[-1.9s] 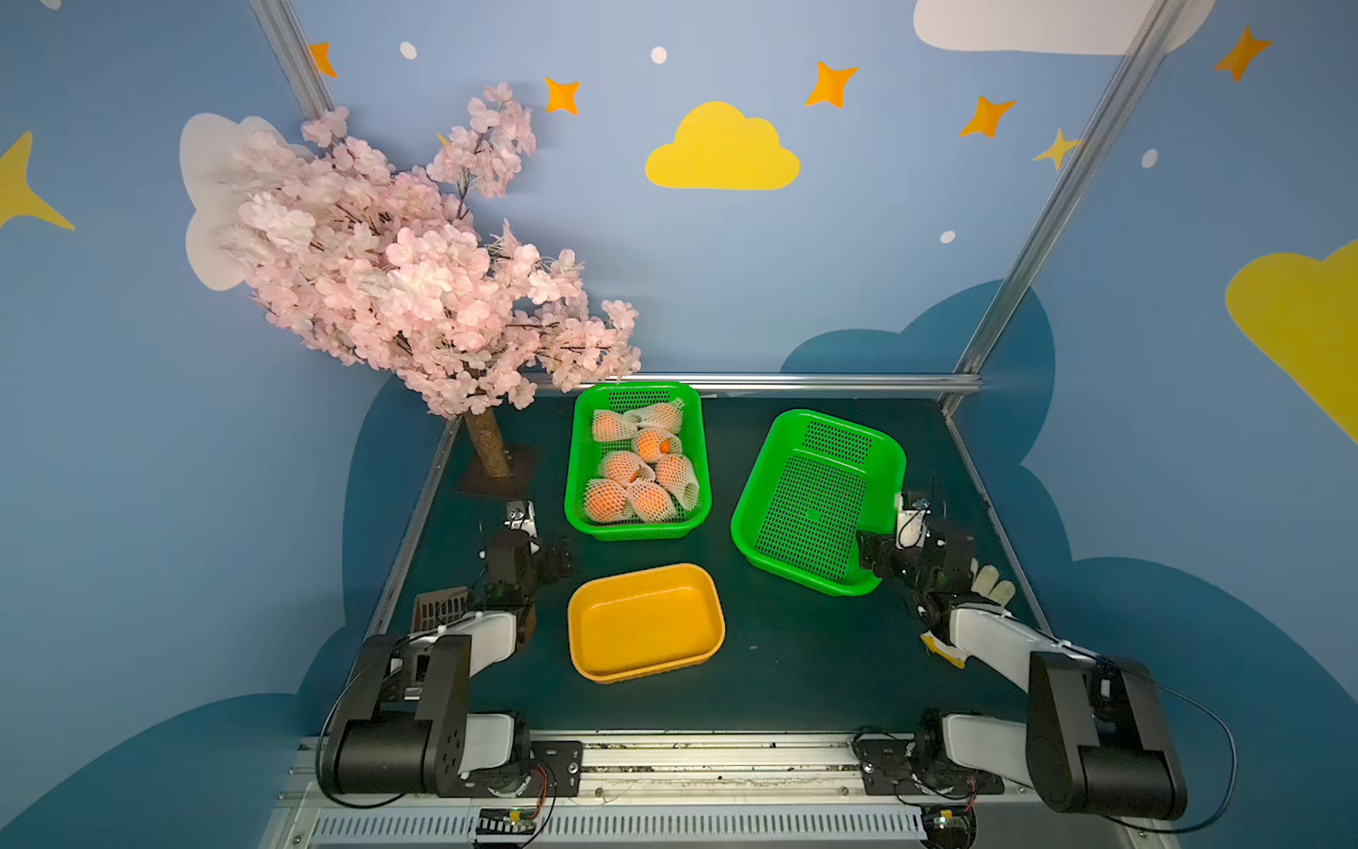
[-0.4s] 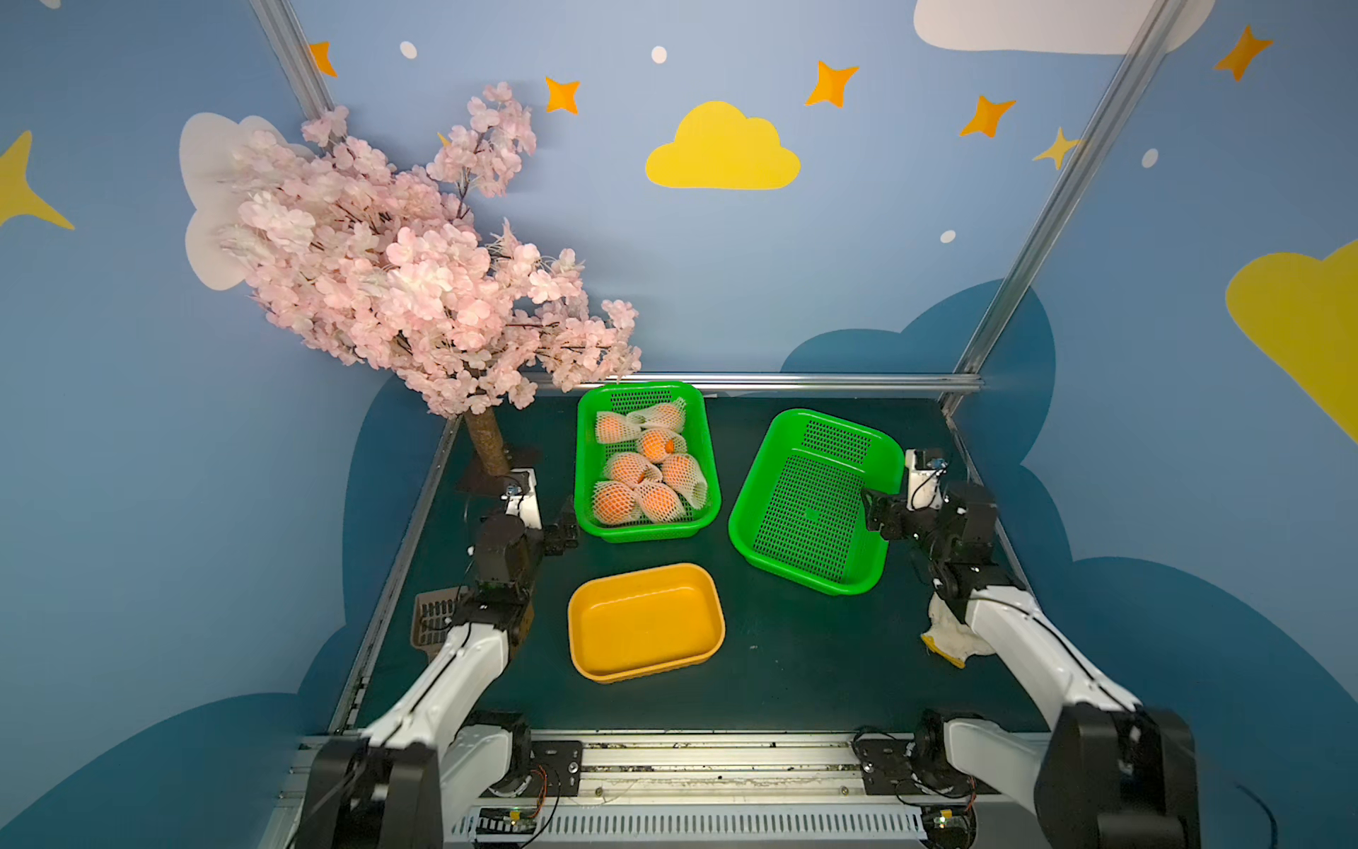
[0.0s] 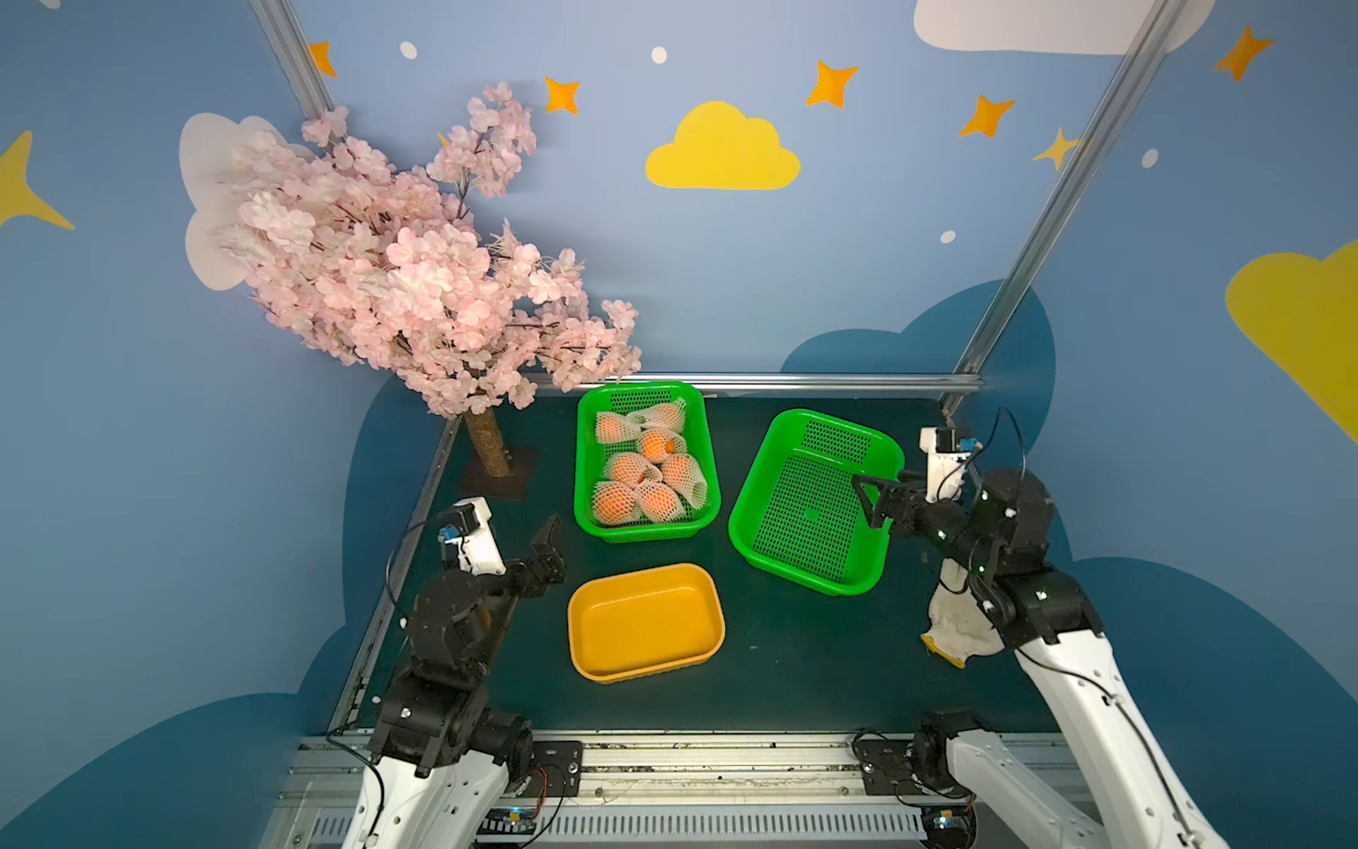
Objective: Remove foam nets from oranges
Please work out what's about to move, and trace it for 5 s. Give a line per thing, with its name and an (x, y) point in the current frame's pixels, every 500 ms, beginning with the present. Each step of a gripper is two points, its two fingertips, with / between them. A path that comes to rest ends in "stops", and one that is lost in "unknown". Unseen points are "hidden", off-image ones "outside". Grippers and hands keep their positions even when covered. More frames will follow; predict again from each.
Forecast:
orange: (658, 501) (658, 501) (658, 501) (658, 501) (661, 503) (665, 503) (670, 491) (717, 533) (775, 588) (818, 630) (820, 588)
white foam net: (660, 501) (660, 501) (660, 501) (660, 501) (663, 503) (668, 503) (672, 493) (719, 535) (777, 590) (820, 631) (820, 588)
robot's left gripper: (495, 527)/(555, 519) (557, 502)/(611, 494) (578, 542)/(627, 533) (574, 544)/(621, 530) (559, 549)/(607, 534) (542, 559)/(593, 543) (536, 560)/(589, 545) (532, 525)/(585, 510) (585, 480)/(630, 472) (666, 535)/(713, 541) (666, 580)/(713, 584)
robot's right gripper: (854, 478)/(895, 474) (701, 440)/(738, 432) (655, 490)/(689, 479) (634, 502)/(666, 482) (641, 515)/(670, 493) (649, 510)/(676, 490) (657, 497)/(675, 484) (654, 456)/(675, 445) (734, 541)/(759, 536) (802, 635)/(826, 639) (807, 562)/(830, 568)

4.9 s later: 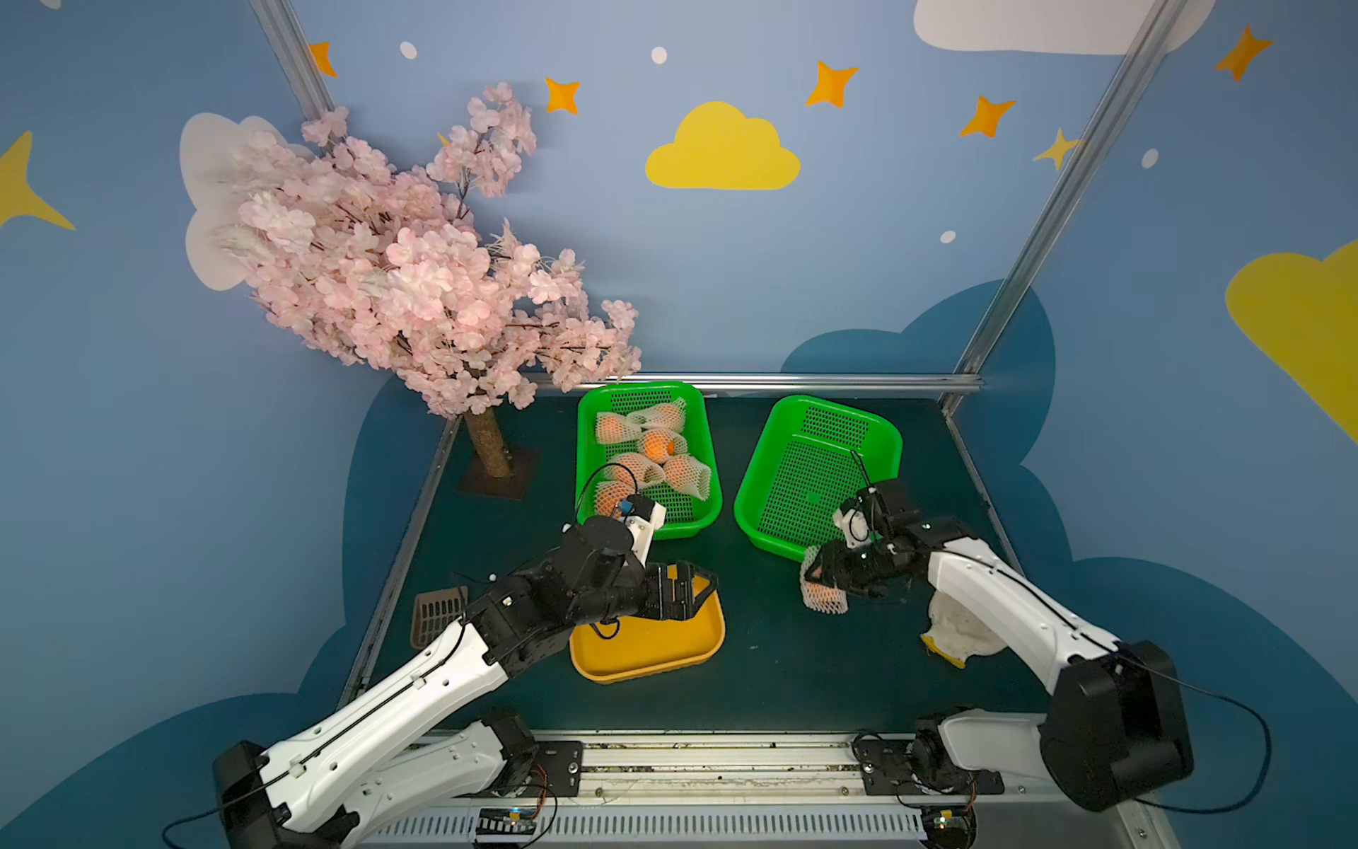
orange: (823, 582) (806, 616) (807, 629) (808, 643) (810, 653) (809, 658) (798, 642) (791, 627) stops
white foam net: (823, 582) (808, 616) (808, 629) (808, 643) (810, 653) (809, 658) (797, 640) (791, 621) stops
robot's left gripper: (667, 577)/(715, 581) (677, 582)/(724, 582) (701, 596)/(747, 595) (719, 609)/(764, 614) (713, 619)/(758, 622) (691, 622)/(736, 623) (684, 623)/(729, 623) (709, 621)/(752, 621) (755, 602)/(788, 602) (766, 602)/(791, 601) (769, 605)/(792, 605)
robot's right gripper: (809, 576)/(832, 583) (793, 615)/(815, 618) (792, 634)/(828, 644) (797, 626)/(833, 640) (781, 631)/(819, 629) (781, 647)/(814, 636) (785, 627)/(785, 627) (788, 588)/(788, 588) stops

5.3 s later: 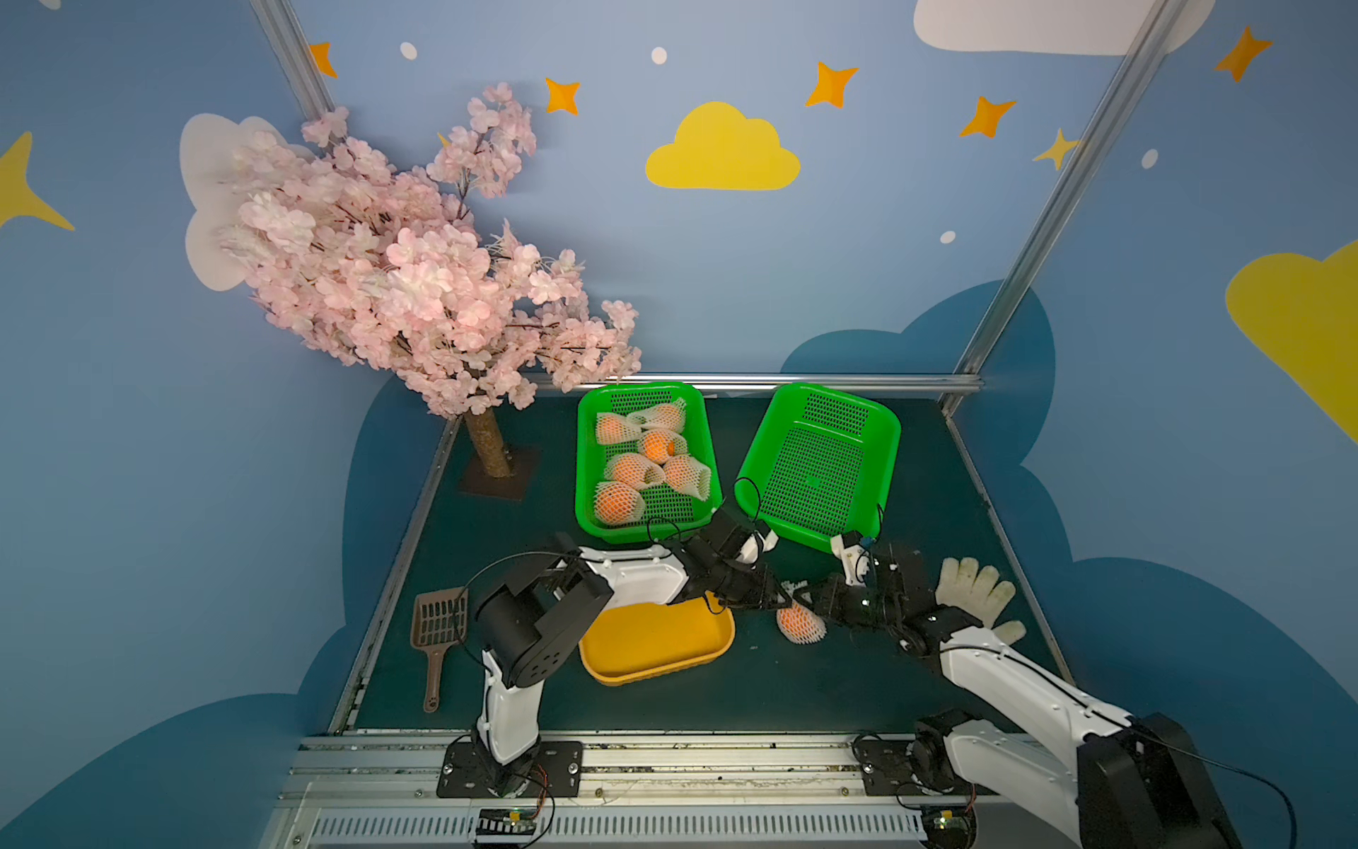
orange: (798, 622) (802, 630) (779, 664) (770, 654) (792, 658) (789, 658) (789, 658) (789, 658) (788, 658) (787, 645) (808, 562)
white foam net: (800, 616) (802, 620) (804, 618) (802, 584) (775, 580) (694, 602) (626, 643) stops
robot's left gripper: (782, 603)/(791, 603) (790, 595)/(793, 595) (793, 592)/(796, 593) (791, 562)/(794, 562) (783, 560)/(785, 560) (670, 576)/(673, 576) (614, 622)/(617, 621) (598, 582)/(651, 574) (593, 535)/(646, 530) (572, 544)/(627, 540) (583, 539)/(638, 537)
robot's right gripper: (796, 594)/(796, 594) (800, 592)/(813, 599) (810, 592)/(833, 603) (809, 581)/(835, 594) (798, 568)/(812, 577) (793, 566)/(810, 581) (781, 582)/(804, 597) (784, 634)/(819, 645) (775, 661)/(813, 673) (777, 657)/(794, 661) (799, 566)/(816, 572)

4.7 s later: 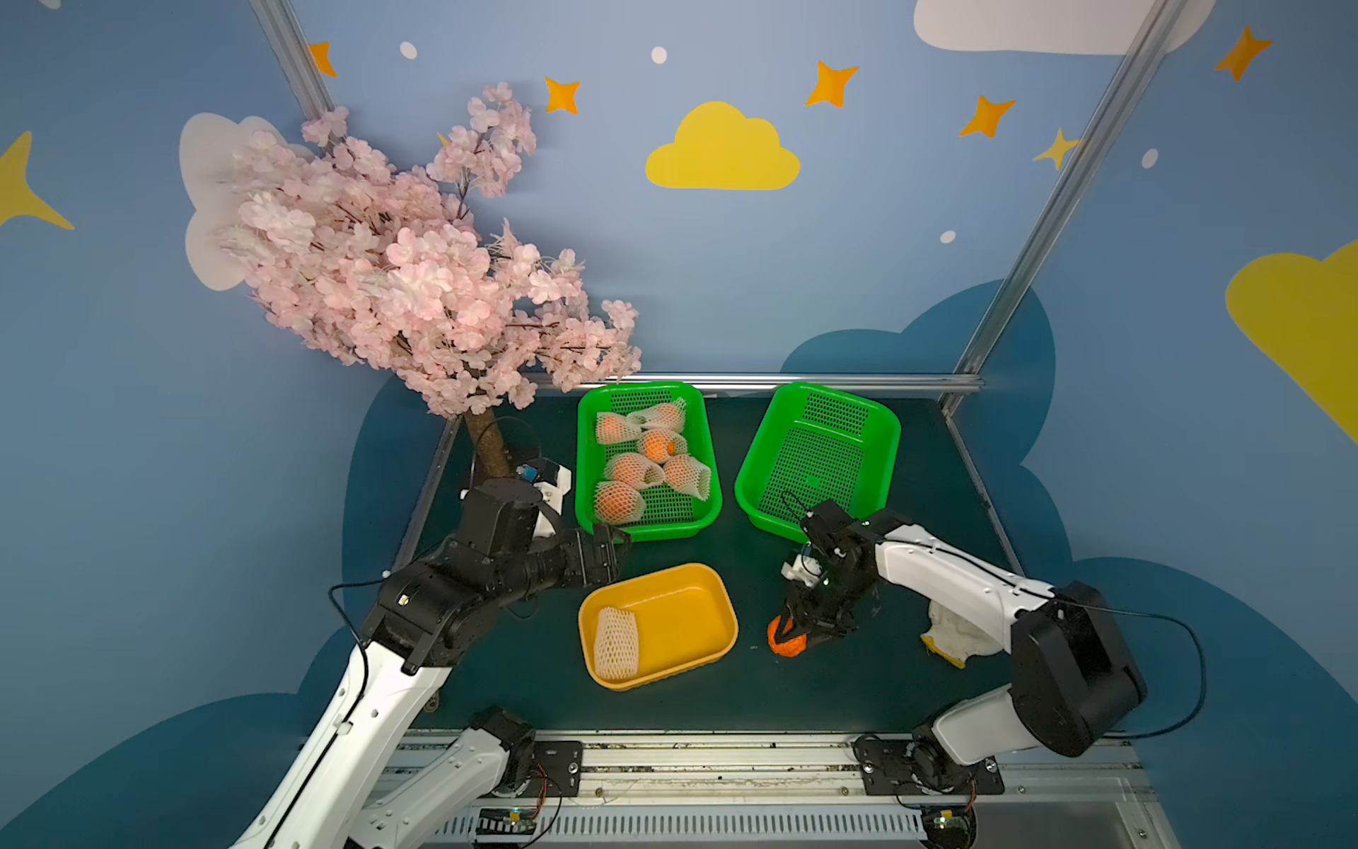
orange: (787, 635) (821, 514) (794, 475) (764, 490) stops
robot's left gripper: (572, 544)/(628, 541) (591, 536)/(645, 534) (586, 549)/(639, 547) (579, 558)/(633, 555) (605, 541)/(657, 535) (628, 513)/(679, 506) (603, 511)/(651, 500) (607, 507)/(653, 494) (602, 510)/(645, 490) (604, 510)/(635, 495) (609, 494)/(631, 487)
robot's right gripper: (779, 640)/(797, 644) (811, 515)/(827, 523) (785, 474)/(798, 485) (753, 483)/(771, 499) (783, 449)/(806, 471) (810, 457)/(839, 474) (817, 507)/(846, 516) stops

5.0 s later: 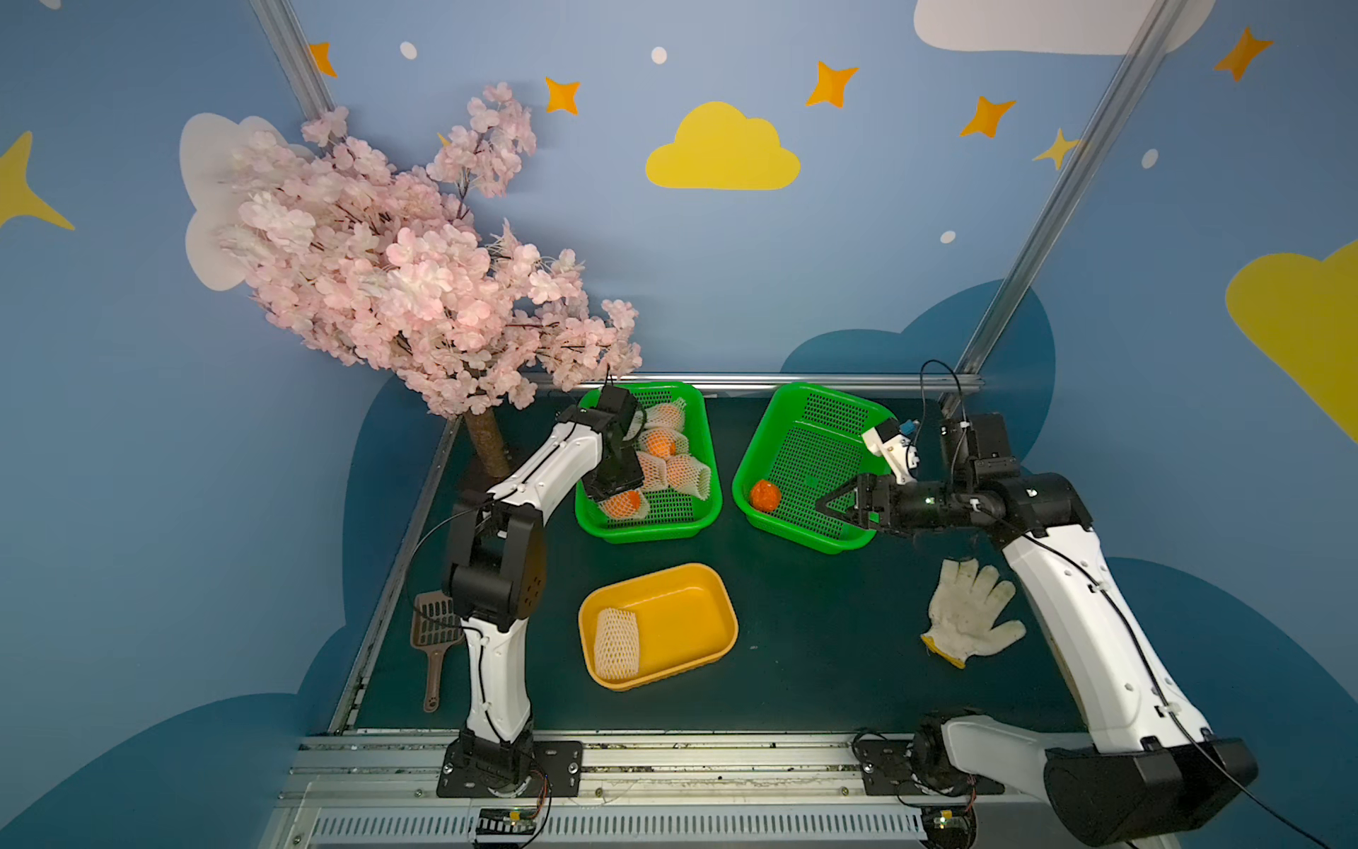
orange: (622, 501) (624, 506) (626, 512) (629, 512) (669, 514) (721, 518) (787, 610) (795, 625) (804, 617) (800, 614) (793, 612)
white foam net: (624, 503) (625, 507) (626, 512) (629, 512) (670, 513) (724, 516) (789, 610) (799, 625) (805, 617) (801, 614) (795, 612)
robot's left gripper: (609, 494)/(631, 487) (604, 494)/(637, 486) (608, 514)/(649, 496) (614, 521)/(642, 509) (615, 494)/(645, 485) (706, 501)/(741, 505) (790, 605)/(824, 611) (770, 616)/(817, 615) (762, 574)/(808, 566) (730, 574)/(773, 572) (723, 579)/(765, 579)
robot's right gripper: (819, 505)/(846, 513) (820, 509)/(847, 518) (821, 516)/(849, 525) (822, 521)/(849, 530) (827, 522)/(856, 531) (856, 540)/(888, 559) (860, 583)/(892, 612) (850, 610)/(879, 642) (820, 626)/(842, 659) (813, 613)/(827, 638) (811, 605)/(816, 613)

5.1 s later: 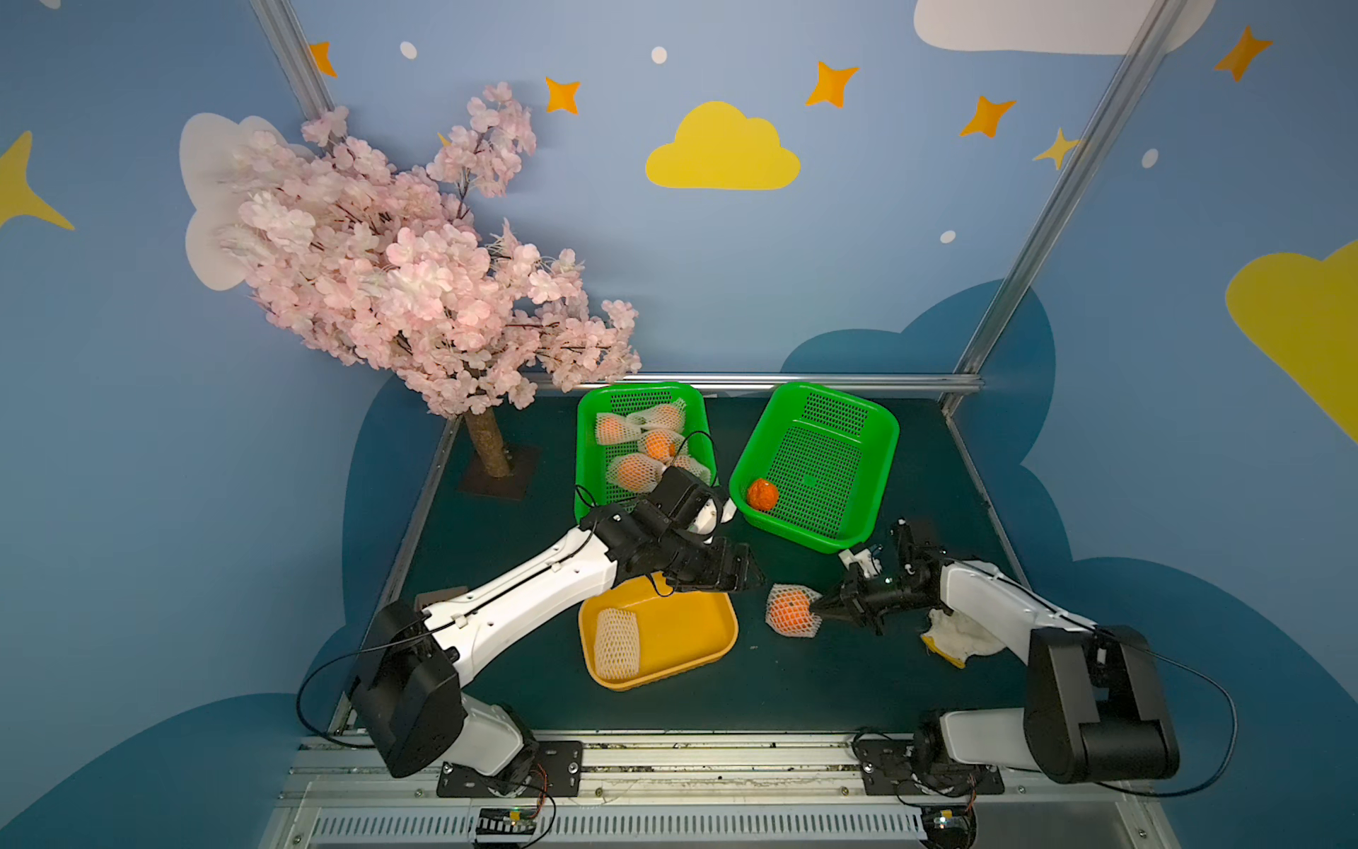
orange: (791, 611) (799, 615) (810, 627) (801, 634) stops
robot's left gripper: (722, 582)/(764, 583) (745, 596)/(783, 612) (772, 596)/(804, 629) (784, 602)/(809, 634) (794, 617)/(798, 622) (798, 618)/(799, 618) (792, 623)/(792, 623) (789, 625)/(790, 625) (785, 628)/(786, 628) (784, 629)/(785, 631) (773, 632)/(781, 638)
robot's right gripper: (811, 609)/(812, 610) (810, 599)/(810, 599) (811, 613)/(811, 613) (807, 614)/(807, 614) (795, 609)/(801, 612) (818, 615)/(834, 633) (814, 614)/(829, 633) (801, 622)/(821, 642) (795, 624)/(818, 644) (791, 623)/(814, 641) (791, 627)/(807, 640)

